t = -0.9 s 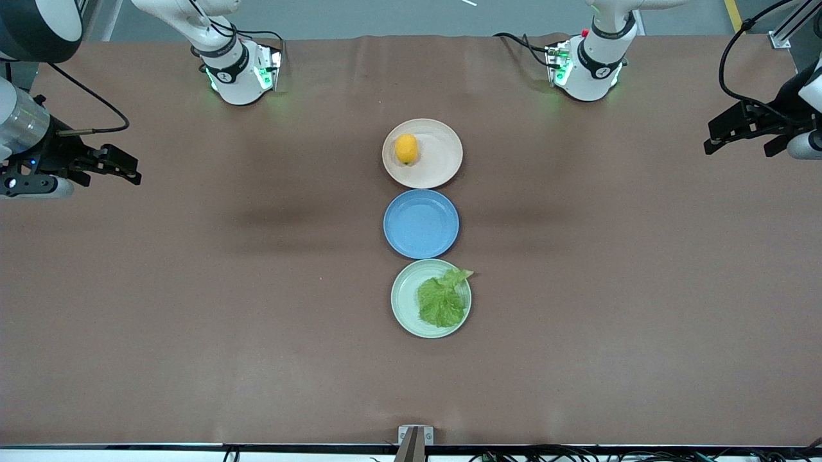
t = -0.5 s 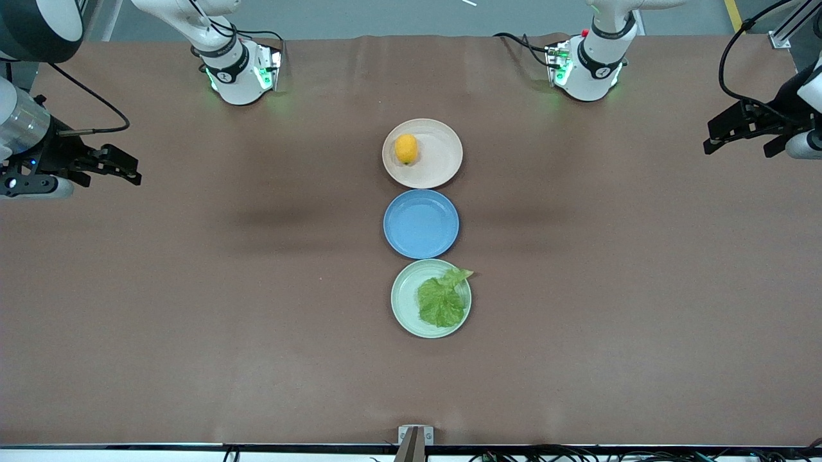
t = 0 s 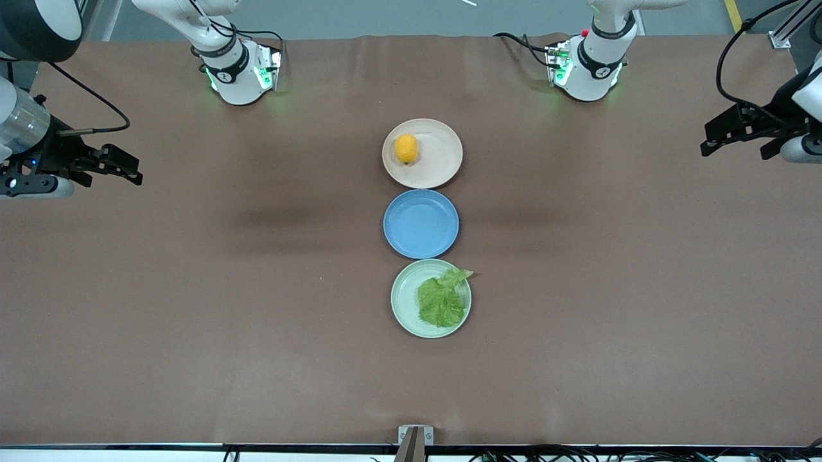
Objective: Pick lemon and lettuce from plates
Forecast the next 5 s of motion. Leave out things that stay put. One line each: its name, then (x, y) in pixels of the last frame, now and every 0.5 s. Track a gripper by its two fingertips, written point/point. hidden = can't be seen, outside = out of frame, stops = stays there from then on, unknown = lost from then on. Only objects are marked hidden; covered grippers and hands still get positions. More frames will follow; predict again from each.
yellow lemon: (406, 149) (406, 149) (406, 149) (406, 149) (406, 149) (406, 150) (406, 151) (406, 152) (362, 175) (290, 210) (241, 238)
green lettuce leaf: (443, 298) (443, 298) (443, 298) (443, 298) (443, 298) (443, 298) (442, 299) (442, 300) (444, 302) (449, 306) (514, 292)
robot's left gripper: (703, 153)/(758, 155) (598, 193)/(644, 197) (502, 243)/(542, 241) (452, 279)/(488, 275) (440, 296)/(472, 292) (437, 294)/(460, 291) (439, 296)/(461, 293) (444, 295)/(455, 294) (448, 296)/(449, 296) (446, 305)/(447, 304) (513, 295)/(514, 295)
robot's right gripper: (93, 183)/(139, 181) (98, 195)/(143, 193) (165, 203)/(205, 205) (283, 179)/(321, 179) (368, 150)/(401, 151) (385, 145)/(416, 148) (389, 145)/(419, 149) (396, 147)/(417, 150) (379, 165)/(400, 171) (286, 200)/(310, 205) (227, 235)/(251, 238)

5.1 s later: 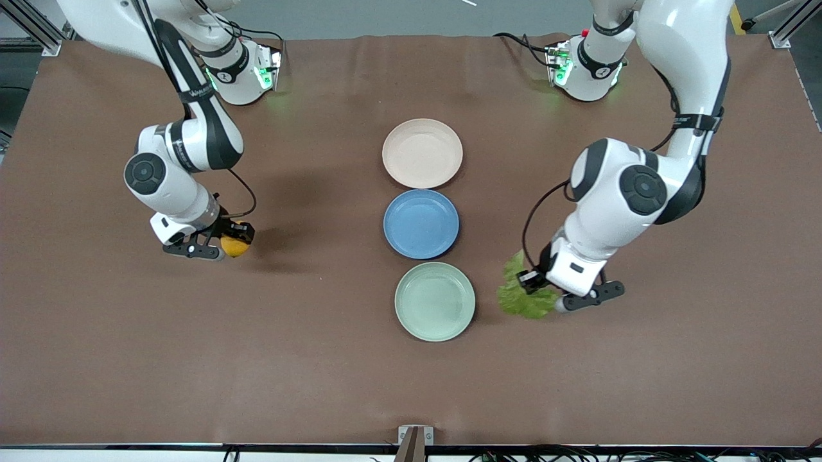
green lettuce leaf: (527, 289) (562, 271) (573, 255) (575, 257) stops
robot's left gripper: (526, 292)/(527, 291) (565, 272)/(566, 272) (578, 252)/(579, 252) (588, 249)/(591, 249) (596, 237)/(624, 238) (653, 209)/(696, 208) (709, 180)/(762, 178) (716, 168)/(770, 167) (718, 161)/(771, 160) stops
robot's right gripper: (225, 238)/(248, 240) (219, 247)/(241, 248) (222, 249)/(244, 249) (216, 249)/(246, 248) (182, 246)/(220, 245) (157, 244)/(198, 244) (111, 227)/(158, 228) (88, 229)/(136, 231) (91, 222)/(139, 224) (95, 187)/(142, 188) (91, 175)/(139, 177)

